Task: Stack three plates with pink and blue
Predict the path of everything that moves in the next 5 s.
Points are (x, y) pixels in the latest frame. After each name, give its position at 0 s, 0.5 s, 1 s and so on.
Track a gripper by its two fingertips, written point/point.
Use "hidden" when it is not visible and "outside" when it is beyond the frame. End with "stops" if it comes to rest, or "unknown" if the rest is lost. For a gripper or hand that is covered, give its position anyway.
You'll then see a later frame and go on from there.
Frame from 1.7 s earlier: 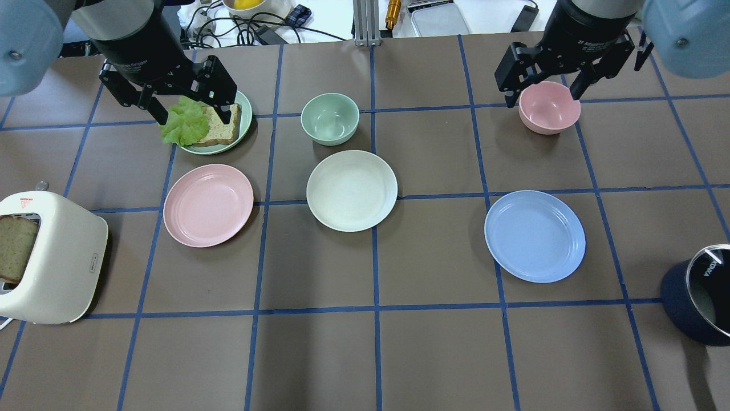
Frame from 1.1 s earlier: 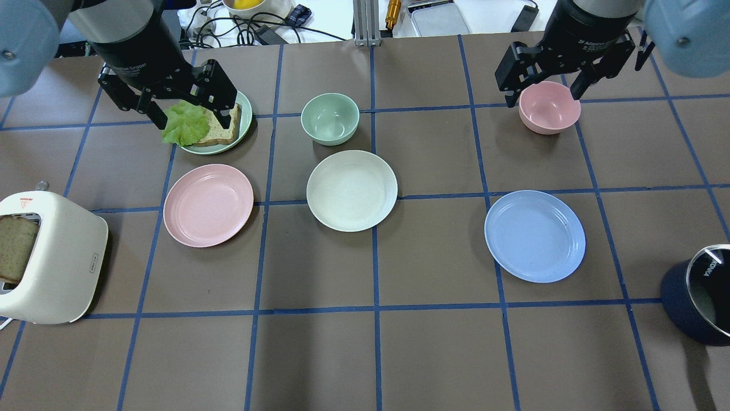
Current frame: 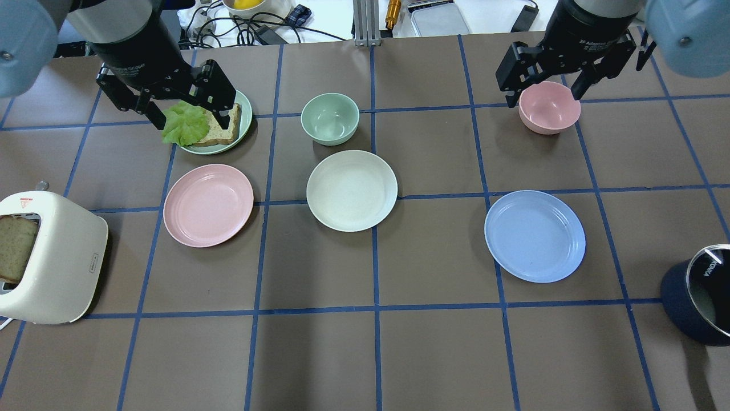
pink plate: (208, 205) (208, 205) (208, 205) (208, 205) (208, 205) (208, 205) (208, 205) (208, 202) (213, 191) (263, 171) (305, 174)
robot's left gripper: (166, 125)/(225, 124) (166, 127)/(225, 126) (168, 130)/(226, 130) (183, 145)/(237, 144) (216, 178)/(261, 178) (234, 204)/(273, 205) (245, 208)/(270, 209) (252, 201)/(255, 201) (258, 187)/(260, 187) (304, 157)/(306, 157) (363, 157)/(365, 157)
robot's right gripper: (512, 102)/(571, 96) (511, 103)/(571, 96) (511, 103)/(571, 97) (511, 105)/(571, 99) (517, 123)/(575, 118) (539, 166)/(590, 165) (551, 195)/(599, 197) (556, 218)/(601, 220) (561, 229)/(602, 234) (567, 235)/(587, 237) (574, 227)/(579, 228)

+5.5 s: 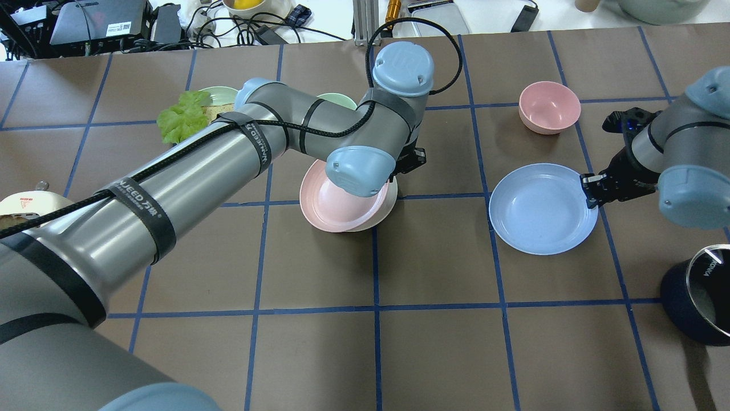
blue plate: (543, 209) (550, 192) (528, 180) (487, 177) (433, 176) (377, 189) (360, 192) (354, 190) stops
robot's left gripper: (386, 177)/(388, 177) (390, 178)/(393, 177) (374, 167)/(404, 165) (328, 140)/(375, 142) (253, 131)/(307, 132) (194, 129)/(253, 126) (182, 128)/(241, 123) stops
robot's right gripper: (590, 203)/(592, 204) (599, 187)/(601, 187) (583, 170)/(586, 170) (534, 173)/(536, 173) (483, 173)/(485, 174) (415, 189)/(417, 189) (402, 184)/(404, 184) (400, 178)/(403, 178) (425, 140)/(458, 145) (493, 101)/(541, 105) (530, 119)/(593, 120)

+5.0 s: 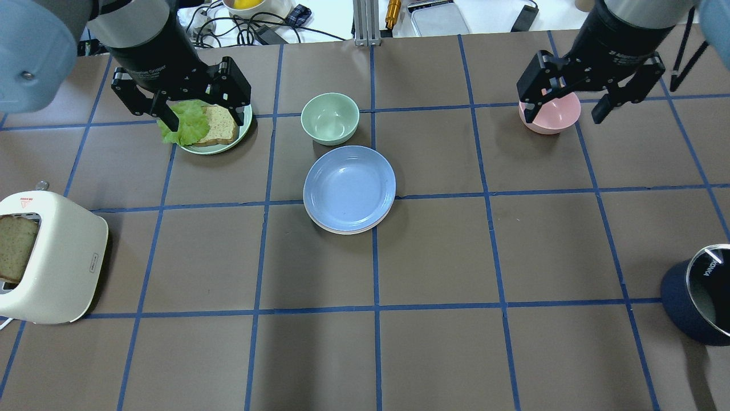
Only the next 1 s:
robot's right gripper: (528, 116)/(590, 117) (538, 108)/(605, 103) (523, 81)/(589, 76)

